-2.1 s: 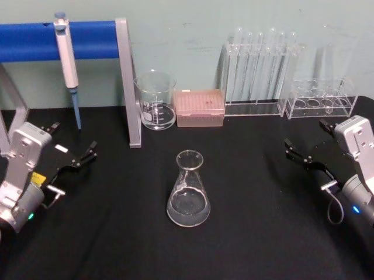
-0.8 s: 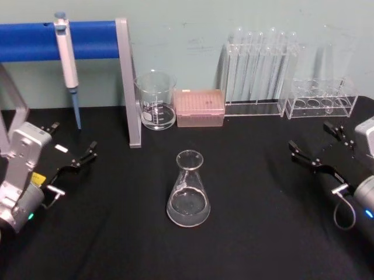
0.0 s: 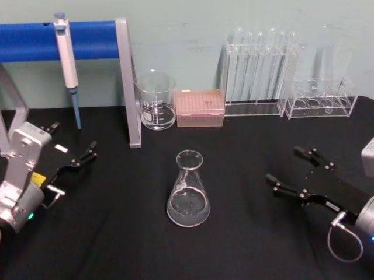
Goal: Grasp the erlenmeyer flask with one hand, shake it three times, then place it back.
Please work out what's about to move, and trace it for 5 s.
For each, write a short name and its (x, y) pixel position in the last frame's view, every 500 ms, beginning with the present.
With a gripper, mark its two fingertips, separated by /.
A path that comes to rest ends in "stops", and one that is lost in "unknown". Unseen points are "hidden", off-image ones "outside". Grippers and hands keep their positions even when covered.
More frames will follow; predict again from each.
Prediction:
robot's right gripper: (273, 177)/(300, 151) (240, 187)/(262, 156) (216, 195)/(233, 161) (203, 190)/(218, 156) (196, 184)/(209, 152) (188, 186)/(200, 154) (183, 183)/(195, 152) (179, 182)/(191, 151) stops

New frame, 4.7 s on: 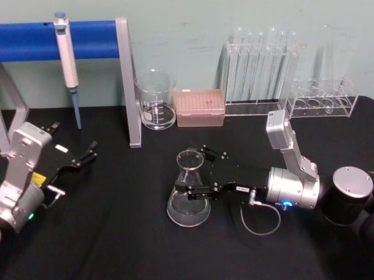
glass erlenmeyer flask: (189, 192) (189, 192) (189, 191) (189, 189) (193, 175) (204, 144) (213, 118) (212, 118) (176, 139) (178, 138) (193, 133)
robot's right gripper: (178, 184)/(190, 152) (179, 180)/(188, 155) (181, 175)/(186, 160) (181, 175)/(186, 160) (184, 159)/(191, 145) (198, 115)/(207, 102) (210, 96)/(221, 84) (209, 97)/(220, 85) (172, 117)/(181, 103) (152, 132)/(160, 116) (191, 107)/(201, 94)

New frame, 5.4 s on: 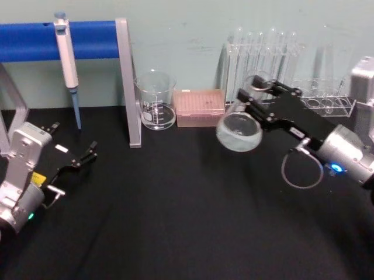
glass erlenmeyer flask: (245, 116) (276, 114) (240, 127) (205, 139) (169, 151) (221, 130) (270, 122) (246, 128) (200, 144) (184, 153) (185, 155)
robot's right gripper: (245, 92)/(258, 82) (275, 91)/(288, 82) (232, 102)/(243, 91) (168, 128)/(177, 114) (163, 129)/(172, 114) (218, 107)/(230, 95) (269, 99)/(283, 89) (243, 105)/(256, 94) (187, 123)/(197, 110) (177, 132)/(186, 119) (177, 132)/(187, 118)

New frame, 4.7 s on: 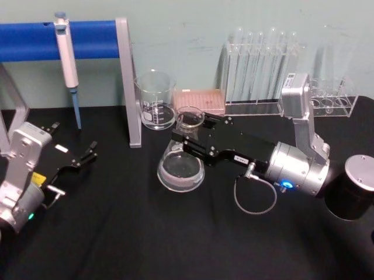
glass erlenmeyer flask: (183, 154) (185, 156) (188, 162) (190, 174) (189, 184) (188, 190) (188, 194) (187, 198) stops
robot's right gripper: (177, 132)/(186, 118) (179, 132)/(188, 118) (181, 141)/(189, 127) (183, 154)/(191, 140) (182, 164)/(190, 150) (180, 173)/(186, 159) (179, 177)/(186, 163) (178, 179)/(185, 166) stops

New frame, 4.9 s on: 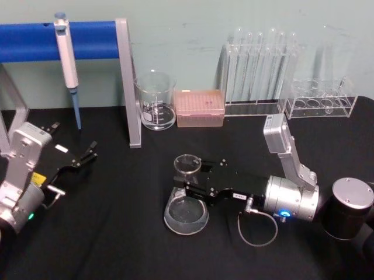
robot's right gripper: (178, 180)/(185, 167) (178, 180)/(185, 167) (176, 187)/(187, 163) (175, 189)/(189, 159) (174, 190)/(189, 160) (176, 194)/(190, 164) (193, 193)/(208, 164) (229, 178)/(248, 153) (239, 149)/(264, 130) (241, 143)/(269, 129) (241, 149)/(270, 136)

